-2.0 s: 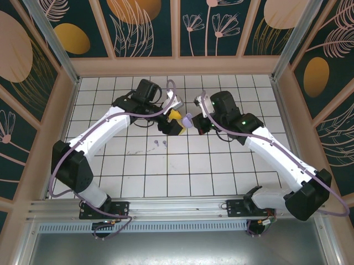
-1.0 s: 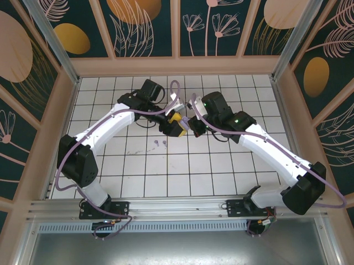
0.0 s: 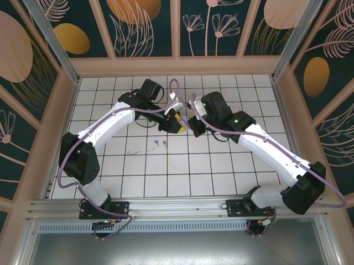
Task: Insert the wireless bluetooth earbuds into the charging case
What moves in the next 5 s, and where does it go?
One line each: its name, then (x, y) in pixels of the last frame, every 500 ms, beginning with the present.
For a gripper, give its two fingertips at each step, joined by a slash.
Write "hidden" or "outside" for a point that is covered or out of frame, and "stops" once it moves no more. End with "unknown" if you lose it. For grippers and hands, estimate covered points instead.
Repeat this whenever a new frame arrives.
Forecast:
purple charging case: (185, 123) (185, 122) (168, 110) (143, 100) (127, 97) (118, 96) (115, 96) (115, 95) (114, 95) (114, 95) (118, 95)
robot's left gripper: (184, 125)/(185, 129) (186, 126)/(186, 128) (169, 110)/(170, 112) (146, 102)/(149, 104) (127, 97)/(130, 97) (119, 98)/(122, 97) stops
robot's right gripper: (190, 122)/(190, 122) (189, 121)/(195, 118) (198, 119)/(209, 115) (182, 129)/(192, 128) (159, 136)/(166, 135) (156, 140)/(162, 138) (154, 140)/(160, 138) (154, 141)/(159, 140) (154, 141)/(159, 140) (156, 141)/(159, 140) (155, 132)/(157, 131)

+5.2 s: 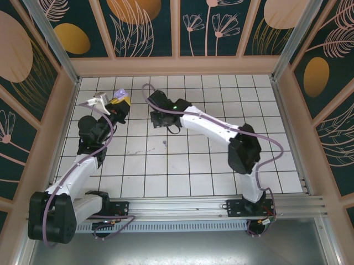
purple charging case: (121, 94) (142, 105) (158, 119) (161, 118) (162, 117) stops
robot's left gripper: (124, 97)/(127, 97) (145, 108)/(147, 109) (160, 121)/(162, 124) (166, 119)/(168, 122) (166, 118)/(168, 122) (167, 118)/(169, 122) stops
robot's right gripper: (158, 120)/(161, 120) (176, 105)/(179, 104) (178, 104)/(181, 103) (167, 114)/(169, 112) (164, 115)/(166, 113) (162, 115)/(165, 114) (163, 114)/(165, 112) (163, 113)/(165, 112) (163, 114)/(164, 113) (162, 117)/(164, 116) (161, 118)/(163, 116)

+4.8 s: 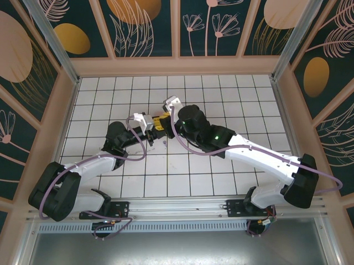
purple charging case: (164, 118) (163, 118) (162, 117) (159, 114) (146, 110) (131, 108) (125, 107) (124, 107) (124, 107) (128, 108) (134, 109)
purple earbud: hidden hidden hidden (158, 115) (145, 111) (130, 109) (124, 108) (123, 108) (123, 109) (126, 109) (133, 110)
robot's left gripper: (168, 121)/(170, 125) (168, 120)/(169, 123) (167, 117)/(169, 120) (165, 115)/(167, 118) (150, 110)/(153, 112) (133, 108)/(136, 109) (127, 107)/(131, 108) (127, 107)/(130, 108) (128, 108)/(131, 109) (128, 108)/(132, 109) (137, 110)/(140, 112)
robot's right gripper: (161, 118)/(163, 116) (158, 122)/(165, 117) (156, 111)/(170, 104) (171, 100)/(186, 98) (177, 132)/(188, 132) (163, 141)/(172, 139) (161, 144)/(168, 141) (161, 143)/(168, 141) (163, 143)/(168, 141) (165, 142)/(167, 141) (168, 126)/(171, 125)

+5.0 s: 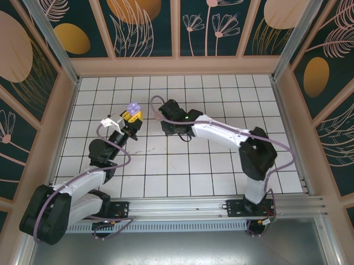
purple charging case: (134, 109) (146, 115) (159, 116) (160, 116) stops
purple earbud: (133, 110) (144, 116) (157, 117) (159, 116) stops
robot's left gripper: (137, 110)/(140, 112) (149, 116)/(152, 119) (163, 117)/(165, 121) (164, 117)/(167, 120) stops
robot's right gripper: (168, 126)/(171, 126) (177, 105)/(180, 104) (168, 109)/(171, 108) (165, 111)/(168, 110) (163, 112)/(166, 111) (164, 112)/(167, 111) (163, 113)/(166, 112) (163, 114)/(165, 113) (166, 113)/(168, 113) stops

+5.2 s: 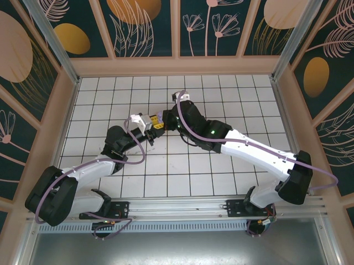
robot's right gripper: (165, 113)/(167, 113) (164, 114)/(165, 114) (162, 114)/(163, 114) (162, 113)/(163, 113) (173, 107)/(174, 107) (166, 113)/(168, 112) (165, 115)/(167, 114) (166, 113)/(167, 112) stops

